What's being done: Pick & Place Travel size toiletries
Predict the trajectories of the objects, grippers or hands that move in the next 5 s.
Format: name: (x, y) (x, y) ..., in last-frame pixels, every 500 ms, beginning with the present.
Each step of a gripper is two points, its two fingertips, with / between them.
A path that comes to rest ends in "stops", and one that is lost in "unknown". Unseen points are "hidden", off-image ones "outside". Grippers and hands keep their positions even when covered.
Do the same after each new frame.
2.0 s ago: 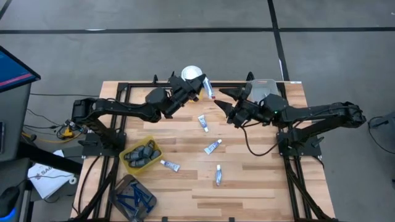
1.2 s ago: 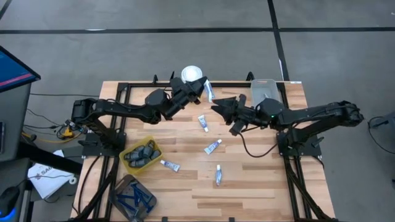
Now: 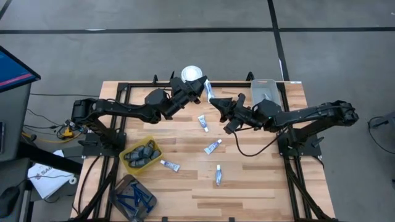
small toothpaste tube: (209, 90) (212, 86) (226, 79) (239, 75) hidden hidden hidden (261, 104) stops
robot's left gripper: (208, 79)/(207, 78) (208, 80)/(207, 78) (203, 71)/(202, 69) (179, 60)/(177, 63) (167, 68)/(165, 72) (169, 74)/(168, 78) (179, 90)/(178, 98) (184, 131)/(184, 143) (187, 155)/(186, 167) (184, 163)/(182, 174) (178, 163)/(176, 175)
robot's right gripper: (210, 100)/(210, 100) (212, 98)/(212, 98) (225, 87)/(225, 87) (248, 76)/(248, 76) (256, 88)/(256, 88) (260, 93)/(260, 93) (260, 94)/(263, 92) (257, 96)/(265, 91) (257, 93)/(265, 88) (259, 88)/(267, 83) (259, 87)/(267, 83)

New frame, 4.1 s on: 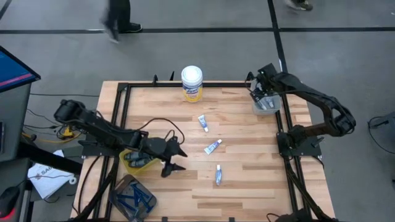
robot's left gripper: (187, 157)/(186, 169) (184, 163)/(183, 175) (177, 164)/(176, 176) (173, 164)/(172, 176) (181, 160)/(180, 172) (184, 165)/(182, 177) (179, 162)/(178, 174) (178, 165)/(178, 173) (178, 167)/(178, 171) (179, 167)/(179, 167) (186, 155)/(186, 155)

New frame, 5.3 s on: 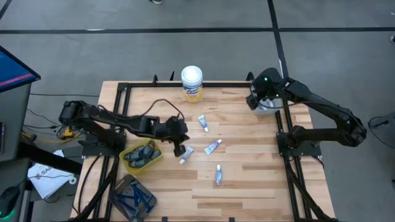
small toothpaste tube: (186, 155) (186, 155) (186, 155) (186, 155) (186, 155) (187, 155) (187, 155) (187, 153) (191, 146) (200, 129) (204, 128)
robot's left gripper: (189, 139)/(189, 139) (187, 155)/(187, 159) (183, 161)/(186, 170) (181, 158)/(185, 166) (178, 158)/(181, 165) (177, 161)/(180, 167) (177, 161)/(179, 165) (178, 162)/(180, 164) (184, 153)/(185, 155) (194, 140)/(194, 140) (196, 133)/(196, 133)
robot's right gripper: (246, 99)/(252, 93) (238, 104)/(243, 97) (236, 104)/(241, 96) (237, 104)/(241, 97) (237, 104)/(241, 96) (237, 104)/(241, 96) (237, 104)/(241, 96) (237, 104)/(241, 96) (235, 103)/(240, 95) (224, 113)/(223, 102) (222, 120)/(219, 108)

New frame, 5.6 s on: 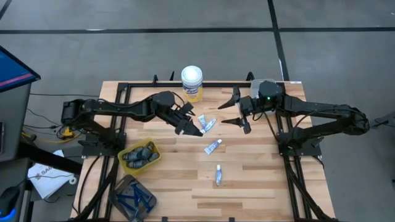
small toothpaste tube: (209, 126) (211, 126) (212, 125) (214, 122) (216, 117) (217, 115) hidden hidden hidden (268, 103) (268, 103)
robot's left gripper: (202, 135)/(202, 135) (205, 134)/(205, 135) (206, 134)/(206, 134) (206, 134)/(206, 134) (207, 131)/(207, 133) (207, 131)/(206, 134) (207, 130)/(206, 132) (209, 124)/(209, 128) (206, 113)/(209, 121) (202, 115)/(207, 120) (206, 124)/(208, 132)
robot's right gripper: (222, 121)/(219, 109) (223, 125)/(219, 113) (220, 123)/(218, 116) (219, 120)/(219, 119) (219, 117)/(219, 117) (240, 97)/(240, 97) (266, 92)/(266, 92) (266, 96)/(267, 96) (262, 97)/(271, 91) (259, 97)/(269, 91) (258, 97)/(267, 91)

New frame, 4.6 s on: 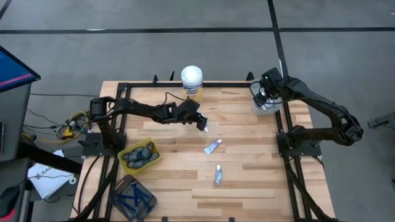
small toothpaste tube: (203, 123) (203, 123) hidden (203, 123) (201, 127) hidden hidden hidden hidden (204, 132) (207, 126)
robot's left gripper: (201, 115)/(207, 119) (206, 124)/(208, 133) (212, 119)/(213, 128) (207, 126)/(208, 134) (201, 133)/(203, 141) (194, 123)/(200, 129) (195, 133)/(202, 137) (194, 135)/(201, 139) (196, 138)/(198, 140) (199, 141)/(200, 142) (202, 134)/(203, 135)
robot's right gripper: (259, 97)/(268, 92) (258, 97)/(267, 91) (256, 98)/(265, 92) (254, 100)/(263, 94) (254, 100)/(262, 94) (254, 100)/(262, 94) (253, 100)/(261, 94) (253, 100)/(261, 93) (253, 100)/(261, 93) (246, 106)/(251, 99) (227, 122)/(224, 110)

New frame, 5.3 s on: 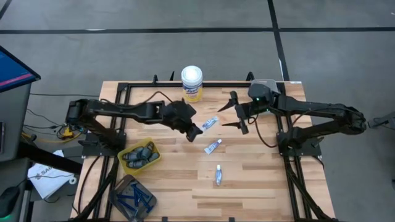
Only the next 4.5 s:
robot's right gripper: (222, 126)/(218, 113) (218, 122)/(215, 108) (218, 118)/(215, 104) (219, 112)/(216, 97) (221, 105)/(218, 89) (221, 113)/(218, 99) (222, 122)/(218, 108) (221, 123)/(217, 111) (218, 120)/(216, 114) (217, 117)/(217, 117)

